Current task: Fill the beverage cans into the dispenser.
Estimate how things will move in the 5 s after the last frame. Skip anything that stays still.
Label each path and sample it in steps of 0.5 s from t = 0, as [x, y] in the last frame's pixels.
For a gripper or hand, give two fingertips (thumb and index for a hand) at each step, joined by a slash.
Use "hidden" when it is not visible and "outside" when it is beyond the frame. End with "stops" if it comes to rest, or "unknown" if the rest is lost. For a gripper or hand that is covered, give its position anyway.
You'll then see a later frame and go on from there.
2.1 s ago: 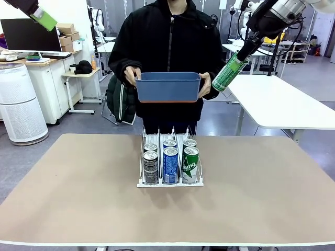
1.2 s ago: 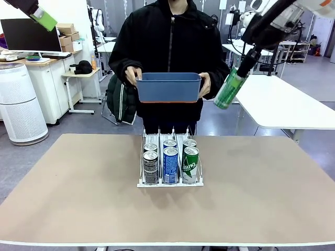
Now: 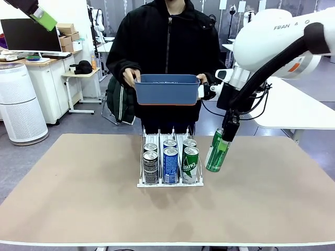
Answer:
green beverage can: [218, 150] [217, 151] [216, 153] [211, 158] [205, 165] [200, 164] [197, 161] [195, 159] [193, 158] [192, 160] [191, 164]
green can with white logo: [190, 165] [190, 165] [190, 165] [190, 165] [190, 165] [189, 164] [188, 162] [187, 158] stops
green beverage can: [189, 156] [189, 156] [189, 156] [189, 156] [189, 156] [189, 155] [188, 153] [188, 151] stops
robot's right gripper: [222, 141]/[221, 149] [222, 139]/[222, 147] [218, 142]/[218, 151] [215, 150]/[215, 160] [208, 155]/[208, 166] [202, 156]/[201, 166] [200, 153]/[199, 163] [198, 150]/[195, 160] [195, 149]/[192, 158] [194, 148]/[191, 158] [193, 155]/[191, 164]

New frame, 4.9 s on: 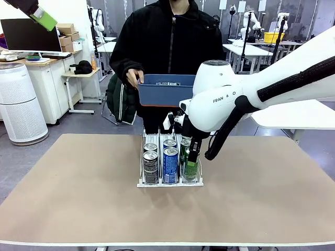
robot's right gripper: [193, 154]/[191, 164] [195, 151]/[191, 165] [196, 143]/[192, 158] [197, 142]/[191, 156] [197, 141]/[191, 157] [199, 120]/[192, 132] [228, 73]/[221, 80] [243, 34]/[234, 41] [248, 18]/[239, 22] [254, 21]/[245, 24] [254, 21]/[244, 23]

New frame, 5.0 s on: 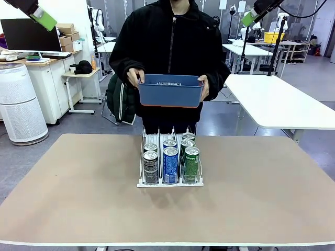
black can with lime accent: [169, 88] [168, 89] [167, 90] [166, 79] [147, 50] [107, 64] [108, 67] [109, 69] stops
blue plastic bin: [171, 91] [171, 93] [171, 94] [170, 87] [170, 84] [173, 78] [173, 76] [173, 76] [174, 77] [173, 78] [174, 81]
hand on the left: [143, 82]/[139, 87] [142, 79]/[133, 85] [167, 85]/[163, 89] [166, 76]/[162, 80] [150, 52]/[148, 60] [119, 66]/[106, 76] [121, 69]/[105, 77] [122, 71]/[105, 78] stops
hand on the right: [198, 79]/[201, 99] [196, 81]/[201, 99] [196, 81]/[202, 98] [196, 76]/[200, 95] [197, 75]/[200, 94] [199, 69]/[202, 87] [198, 67]/[202, 86] [198, 67]/[202, 85] [200, 68]/[204, 87] [200, 69]/[203, 89] [200, 71]/[204, 90]

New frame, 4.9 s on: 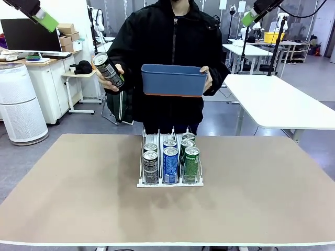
robot's left gripper: [54, 30]/[41, 21] [75, 46]/[58, 34] [88, 52]/[72, 40] [101, 56]/[86, 46] [105, 57]/[91, 47] [103, 59]/[89, 50] [101, 65]/[86, 56] [105, 69]/[91, 60] [109, 71]/[96, 61] [113, 74]/[100, 65] [113, 75]/[101, 66]

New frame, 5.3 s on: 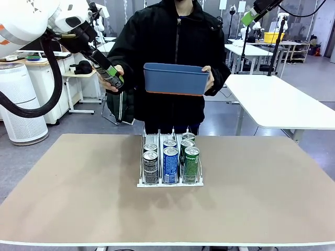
black can with lime accent: [108, 72] [110, 73] [108, 72] [108, 72] [108, 73] [109, 73] [109, 73] [109, 73] [109, 73] [111, 80] [120, 107]
blue plastic bin: [176, 79] [175, 78] [175, 79] [175, 79] [173, 78] [171, 77] [169, 76] [170, 76] [172, 77] stops
hand on the left: [123, 74]/[104, 81] [124, 74]/[105, 82] [123, 74]/[104, 81] [122, 74]/[104, 81] [122, 70]/[100, 81] [122, 66]/[97, 81] [120, 62]/[93, 81] [123, 63]/[107, 84] [139, 66]/[141, 88] stops
hand on the right: [203, 70]/[206, 89] [202, 69]/[205, 89] [202, 69]/[205, 89] [201, 69]/[205, 89] [199, 68]/[203, 88] [197, 67]/[201, 87] [195, 67]/[199, 86] [196, 67]/[200, 86] [198, 67]/[202, 86] stops
robot's left gripper: [113, 75]/[103, 67] [113, 75]/[105, 69] [112, 75]/[104, 69] [111, 74]/[104, 69] [112, 74]/[104, 69] [112, 75]/[104, 69] [112, 75]/[104, 70] [112, 75]/[104, 70] [112, 75]/[104, 70] [113, 79]/[105, 73] [122, 104]/[114, 98]

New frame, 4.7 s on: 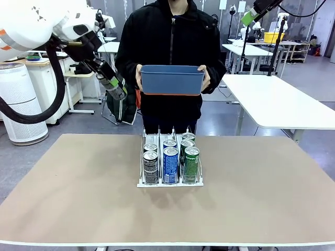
black can with lime accent: [113, 84] [125, 122] [128, 136] [129, 142] [132, 144] [144, 162] [147, 167] [147, 165] [149, 162] stops
black beverage can: [151, 168] [151, 168] [151, 168] [151, 168] [151, 168] [151, 167] [151, 162] [151, 158] [151, 155] stops
robot's left gripper: [116, 85]/[107, 80] [127, 120]/[120, 113] [133, 141]/[126, 133] [134, 143]/[126, 136] [137, 146]/[129, 139] [150, 164]/[140, 156] [153, 172]/[144, 164] [151, 166]/[142, 158] [156, 165]/[146, 157] [153, 161]/[143, 153] [155, 167]/[145, 158]

